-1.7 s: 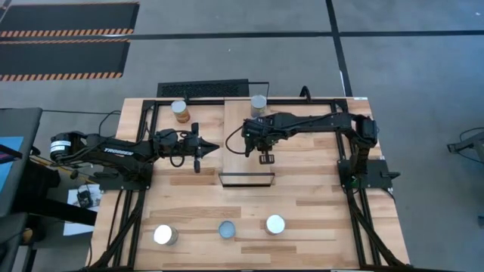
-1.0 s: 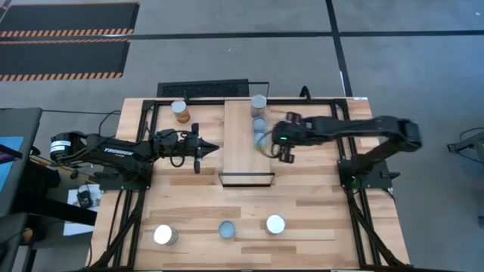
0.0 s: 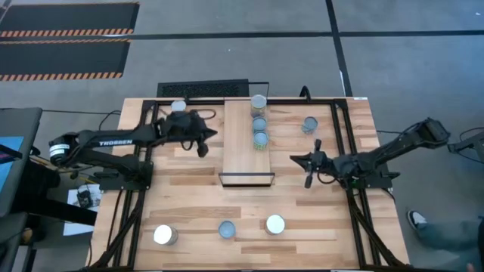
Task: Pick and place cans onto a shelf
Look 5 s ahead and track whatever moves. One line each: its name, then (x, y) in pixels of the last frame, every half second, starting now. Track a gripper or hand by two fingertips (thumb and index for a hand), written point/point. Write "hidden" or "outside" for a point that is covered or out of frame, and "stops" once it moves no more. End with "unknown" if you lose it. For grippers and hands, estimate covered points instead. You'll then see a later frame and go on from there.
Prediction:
orange can with white lid: (181, 111) hidden hidden hidden hidden (198, 120) (228, 139) (255, 157) (263, 156) (265, 159) (260, 153)
short blue can: (259, 125) (259, 125) (259, 125) (259, 125) (259, 125) (259, 125) (259, 125) (259, 125) (259, 125) (259, 125) (258, 116)
short green can: (260, 141) (260, 141) (260, 141) (260, 141) (260, 141) (260, 141) (260, 141) (260, 141) (260, 141) (259, 140) (256, 131)
robot's left gripper: (217, 132)/(217, 132) (189, 114)/(191, 115) (183, 110)/(187, 115) (182, 107)/(186, 112) (185, 112)/(185, 112) (193, 121)/(193, 121) (224, 137)/(224, 137) (251, 158)/(251, 158) (259, 159)/(259, 159) (260, 158)/(260, 158) (257, 153)/(257, 153)

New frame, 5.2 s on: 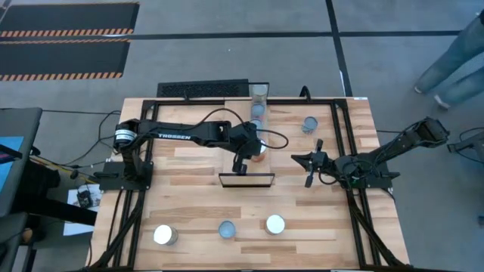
robot's left gripper: (257, 153)/(257, 153) (258, 153)/(258, 153) (258, 150)/(258, 151) (255, 142)/(255, 142) (230, 135)/(230, 135) (215, 135)/(215, 135) stops
robot's right gripper: (291, 157)/(291, 156) (291, 157)/(291, 156) (291, 157)/(291, 156) (291, 157)/(291, 157) (288, 149)/(289, 148) (269, 124)/(269, 124) (253, 124)/(253, 124) (252, 125)/(252, 125) (253, 124)/(253, 124) (255, 126)/(255, 126) (256, 131)/(256, 131)

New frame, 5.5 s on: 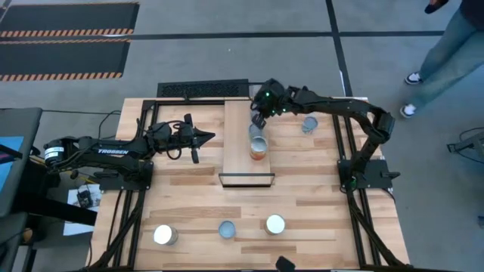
passer-by's hand: (437, 5)/(430, 4) (425, 27)/(413, 28) (403, 57)/(393, 58) (380, 86)/(372, 88) (386, 115)/(378, 115) (398, 169)/(392, 170) outside outside outside outside outside
robot's right gripper: (255, 111)/(255, 110) (256, 111)/(256, 110) (258, 114)/(258, 114) (257, 117)/(257, 116) (260, 114)/(260, 114) (259, 116)/(259, 116) (256, 117)/(256, 116) (256, 116)/(256, 116) (253, 119)/(253, 118) (250, 117)/(251, 116) (252, 95)/(253, 95)

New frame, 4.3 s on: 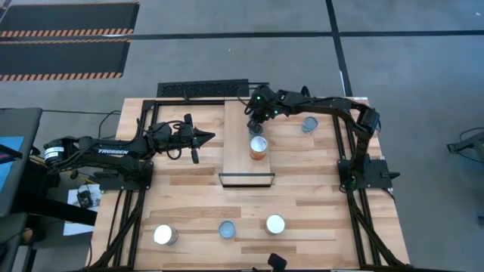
robot's left gripper: (215, 134)/(215, 134) (215, 135)/(215, 135) (215, 135)/(215, 135) (215, 134)/(215, 135) (215, 134)/(215, 135) (215, 134)/(215, 134) (215, 134)/(215, 135) (215, 135)/(215, 135) (215, 135)/(215, 135) (215, 137)/(215, 137) (217, 150)/(217, 150)
robot's right gripper: (252, 119)/(252, 118) (248, 108)/(248, 108) (257, 89)/(257, 89) (258, 91)/(258, 91) (259, 92)/(259, 92) (258, 94)/(258, 94) (257, 98)/(257, 98) (254, 102)/(254, 102) (254, 102)/(254, 102) (259, 100)/(259, 100) (280, 118)/(280, 118)

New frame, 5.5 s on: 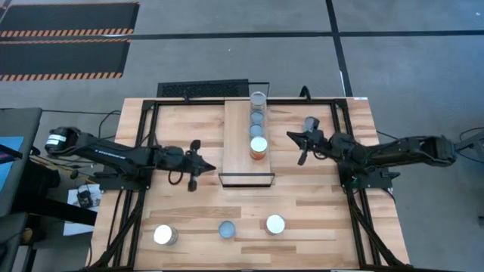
short can with reddish label: (227, 230) (227, 230) (227, 230) (227, 230) (227, 230) (225, 230) (226, 231) (224, 226) (222, 178) (227, 156) (233, 134)
robot's left gripper: (216, 169)/(216, 169) (212, 188)/(212, 188) (211, 215)/(211, 215) (224, 234)/(221, 239) (224, 231)/(221, 236) (223, 230)/(220, 235) (222, 232)/(218, 237) (220, 232)/(220, 232) (219, 184)/(219, 184) (226, 134)/(226, 134) (235, 128)/(235, 128)

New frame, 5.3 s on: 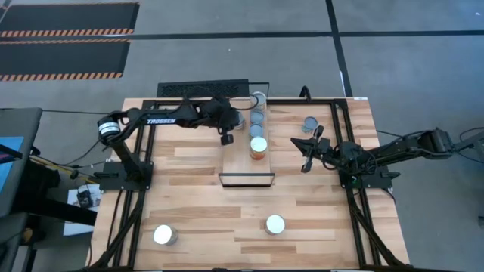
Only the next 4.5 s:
robot's left gripper: (238, 123)/(238, 123) (241, 125)/(241, 125) (242, 124)/(242, 125) (243, 121)/(243, 123) (238, 118)/(238, 119) (231, 124)/(231, 124) (234, 122)/(234, 122) (235, 118)/(235, 118) (224, 138)/(224, 138) (218, 154)/(218, 154)
robot's right gripper: (291, 139)/(291, 139) (291, 139)/(291, 139) (291, 139)/(291, 139) (291, 139)/(291, 139) (291, 140)/(291, 139) (291, 140)/(291, 139) (291, 140)/(291, 140) (291, 140)/(291, 140) (281, 154)/(281, 153) (283, 196)/(283, 196)

